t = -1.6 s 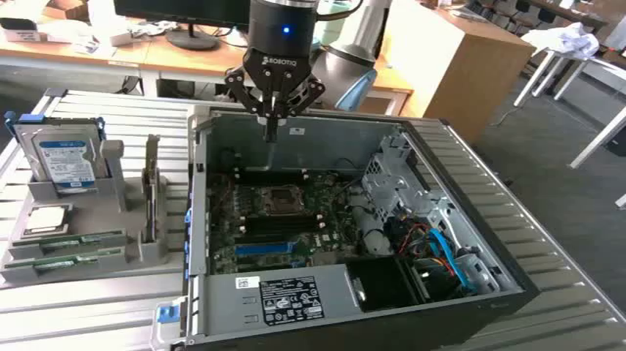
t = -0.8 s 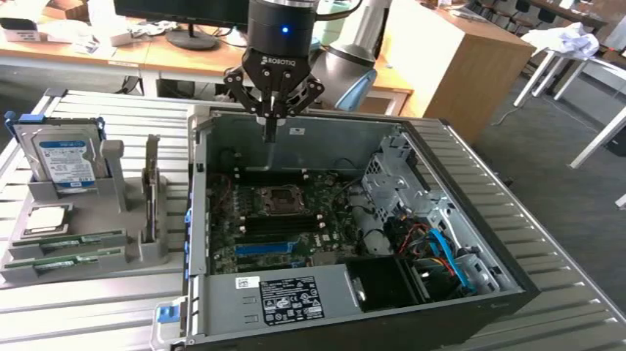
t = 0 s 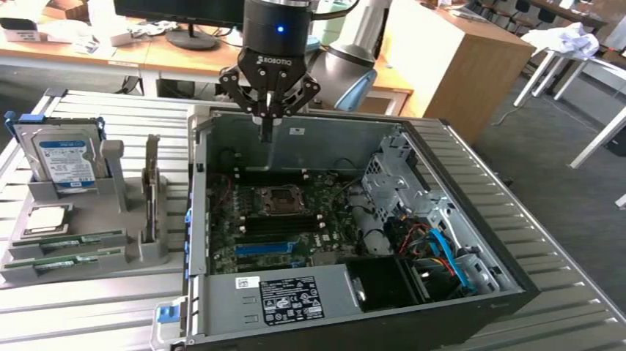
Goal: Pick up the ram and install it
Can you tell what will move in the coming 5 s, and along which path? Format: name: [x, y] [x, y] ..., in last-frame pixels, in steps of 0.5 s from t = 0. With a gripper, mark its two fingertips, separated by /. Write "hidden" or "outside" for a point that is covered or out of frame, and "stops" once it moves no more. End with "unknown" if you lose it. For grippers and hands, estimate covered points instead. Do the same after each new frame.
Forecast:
gripper: [266, 140]/[266, 140] [263, 140]/[263, 140] [260, 140]/[260, 140] [258, 140]/[257, 140] [255, 139]/[255, 139] [254, 139]/[254, 139] [252, 139]/[252, 139] [250, 139]/[250, 139] [247, 139]/[247, 139] [244, 139]/[243, 139] [242, 139]/[241, 139]

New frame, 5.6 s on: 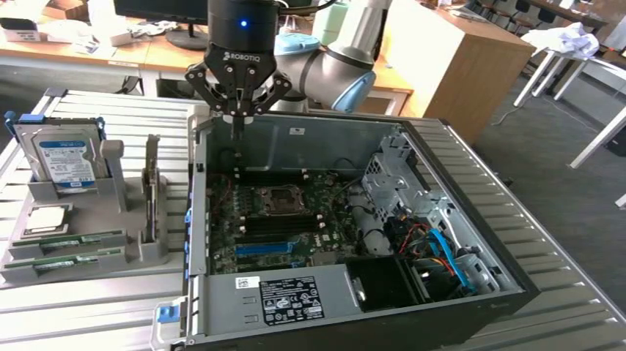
gripper: [239, 139]/[239, 139] [237, 139]/[237, 139] [235, 139]/[235, 139] [233, 139]/[233, 139] [231, 139]/[231, 139] [230, 139]/[230, 139] [228, 139]/[228, 139] [228, 139]/[228, 139] [227, 139]/[227, 139] stops

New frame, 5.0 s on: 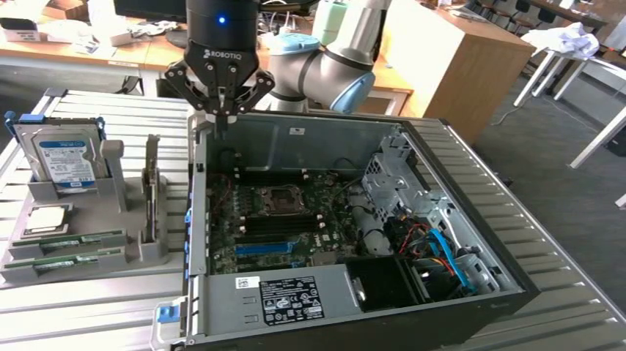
gripper: [223, 138]/[222, 138] [220, 138]/[220, 138] [217, 138]/[217, 138] [214, 138]/[214, 138] [212, 138]/[211, 138] [209, 138]/[209, 138] [206, 138]/[206, 138] [204, 138]/[204, 138] [201, 138]/[201, 138] stops

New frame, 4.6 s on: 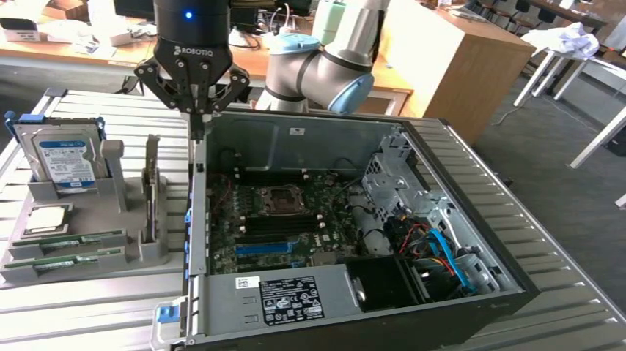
gripper: [199, 138]/[198, 138] [196, 138]/[196, 137] [194, 137]/[194, 137] [191, 137]/[191, 137] [190, 137]/[189, 137] [187, 137]/[187, 137] [185, 137]/[185, 137] [183, 137]/[182, 137] [180, 137]/[180, 137] [177, 137]/[177, 137] [173, 137]/[173, 137]

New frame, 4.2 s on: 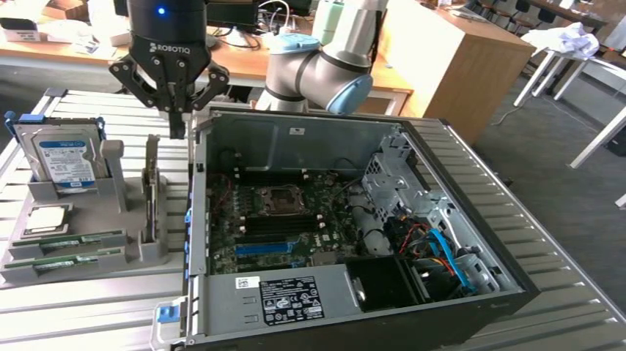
gripper: [179, 137]/[179, 137] [175, 137]/[175, 137] [172, 137]/[172, 137] [168, 136]/[168, 136] [164, 136]/[164, 136] [160, 136]/[160, 136] [156, 136]/[156, 136] [153, 136]/[153, 136] [149, 136]/[149, 136] [145, 136]/[145, 136] [141, 135]/[141, 135]

